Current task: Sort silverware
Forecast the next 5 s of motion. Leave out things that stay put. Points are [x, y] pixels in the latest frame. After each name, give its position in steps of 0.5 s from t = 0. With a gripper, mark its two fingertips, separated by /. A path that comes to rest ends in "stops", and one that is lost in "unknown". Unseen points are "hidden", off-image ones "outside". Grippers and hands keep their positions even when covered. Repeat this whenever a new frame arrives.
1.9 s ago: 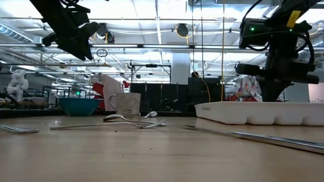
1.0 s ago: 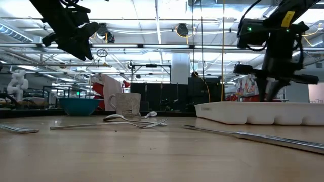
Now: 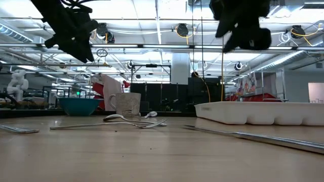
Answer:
silver table knife: [263, 139] [263, 139] [267, 138] [273, 138] [274, 137] [273, 136] [268, 128] [262, 90] [242, 57] [251, 57] [259, 90]
robot's right gripper: [217, 36]/[223, 49] [234, 94]/[250, 108] [232, 128]/[247, 131] [240, 110]/[255, 114] [257, 134]/[270, 133] [294, 159]/[295, 159] [274, 124]/[274, 124] [266, 93]/[266, 93] [241, 54]/[241, 54] [243, 52]/[243, 52] [250, 90]/[250, 90]

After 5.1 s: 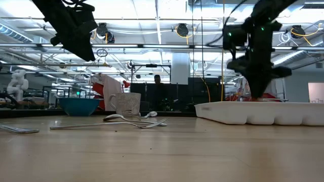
silver fork: [132, 116] [132, 116] [132, 116] [132, 116] [132, 116] [132, 116] [132, 116] [132, 116] [131, 107] [170, 52] [204, 73]
robot's left gripper: [89, 62]/[94, 61] [93, 60]/[98, 59] [93, 60]/[98, 58] [108, 56]/[113, 53] [135, 79]/[134, 80] [142, 97]/[136, 100] [134, 101]/[127, 103] [137, 118]/[129, 120] [131, 110]/[130, 110] [172, 56]/[172, 56] [207, 74]/[207, 74]
robot's right gripper: [255, 98]/[255, 98] [263, 113]/[263, 113] [256, 110]/[266, 112] [229, 69]/[237, 73] [229, 33]/[235, 38] [242, 28]/[246, 33] [244, 27]/[248, 31] [244, 27]/[248, 32] [244, 27]/[248, 31] [256, 22]/[259, 27] [288, 15]/[291, 20]

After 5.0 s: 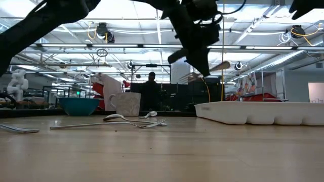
silver fork: [204, 73] [235, 86] hidden hidden hidden hidden hidden hidden hidden hidden hidden
robot's left gripper: [207, 74]/[207, 74] [241, 85]/[241, 85] [242, 111]/[241, 111] [244, 100]/[240, 103] [230, 57]/[229, 59] [156, 66]/[159, 66] [152, 29]/[155, 29] outside outside outside outside
robot's right gripper: [288, 15]/[291, 20] [298, 26]/[303, 31] [295, 43]/[300, 49] [291, 45]/[295, 53] [286, 42]/[291, 51] [270, 41]/[278, 48] [241, 42]/[244, 54] [188, 47]/[186, 59] [141, 69]/[139, 77] [129, 106]/[127, 108] [121, 122]/[121, 119]

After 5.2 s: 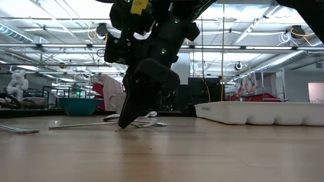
silver fork: [107, 124] [119, 110] [165, 60] [210, 57] [235, 72] [240, 94] hidden hidden hidden hidden hidden
robot's left gripper: outside outside outside outside outside outside outside outside outside [38, 46]/[34, 44] [19, 74]/[13, 73]
robot's right gripper: [122, 122]/[121, 121] [123, 110]/[123, 110] [184, 63]/[184, 63] [225, 47]/[225, 47] [241, 59]/[241, 59] [237, 88]/[237, 88] [243, 102]/[243, 102] [242, 106]/[236, 105] [211, 66]/[204, 63] [210, 33]/[206, 32] [220, 37]/[214, 37]

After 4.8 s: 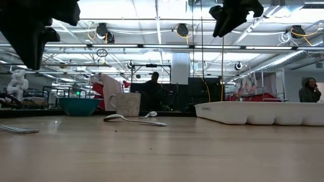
silver fork: [14, 129] [14, 129] [14, 129] [14, 129] [14, 129] [14, 129] [14, 129] [14, 129] hidden hidden [26, 88]
robot's left gripper: [35, 70]/[32, 69] outside [7, 77]/outside outside outside outside outside outside outside outside outside

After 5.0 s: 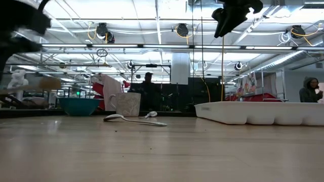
silver fork: [26, 88] [113, 57] [174, 62] [205, 80] [221, 95] [219, 99] hidden hidden hidden hidden hidden
robot's left gripper: outside [103, 64]/[103, 64] [169, 58]/[169, 58] [206, 80]/[206, 80] [219, 104]/[219, 105] [220, 108]/[219, 109] [219, 108]/[217, 112] [216, 110]/[214, 113] [217, 104]/[216, 108] [217, 102]/[214, 109] [212, 87]/[209, 94]
robot's right gripper: [219, 37]/[215, 38] [233, 42]/[228, 42] [242, 30]/[239, 30] [242, 27]/[240, 28] [243, 25]/[241, 27] stops

